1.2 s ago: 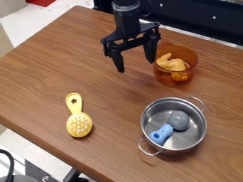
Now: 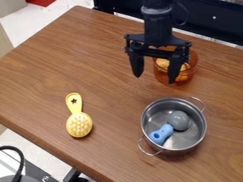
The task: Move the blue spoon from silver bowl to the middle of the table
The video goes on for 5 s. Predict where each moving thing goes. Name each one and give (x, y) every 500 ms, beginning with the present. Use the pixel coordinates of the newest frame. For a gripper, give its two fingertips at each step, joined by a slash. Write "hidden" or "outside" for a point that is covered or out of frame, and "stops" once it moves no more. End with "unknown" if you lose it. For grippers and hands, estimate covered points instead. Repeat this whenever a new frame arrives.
blue-handled spoon with gray scoop: (170, 127) (170, 127) (170, 127) (170, 127) (170, 127) (170, 127) (169, 126) (166, 126) (167, 121) (169, 108) (151, 93)
black robot gripper: (137, 77)/(171, 83) (145, 92)/(178, 103) (153, 106)/(185, 123) (154, 112)/(187, 128) (155, 118)/(188, 133) (153, 124)/(185, 139) (152, 129)/(176, 141) (155, 131)/(170, 139) (158, 127)/(173, 133) (159, 114)/(176, 121) (141, 98)/(155, 103)

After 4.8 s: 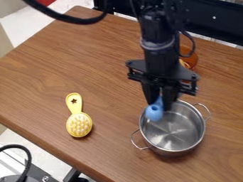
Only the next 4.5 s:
blue-handled spoon with gray scoop: (162, 99) (135, 84) (116, 70) (112, 69) (116, 76) (117, 81) stops
black robot gripper: (151, 104)/(167, 110) (125, 88)/(138, 93) (106, 74)/(115, 78) (104, 72)/(109, 76) (110, 77)/(113, 82) (112, 80)/(114, 86) (110, 72)/(118, 81) (105, 61)/(121, 72) (93, 47)/(117, 53) (90, 36)/(115, 43)

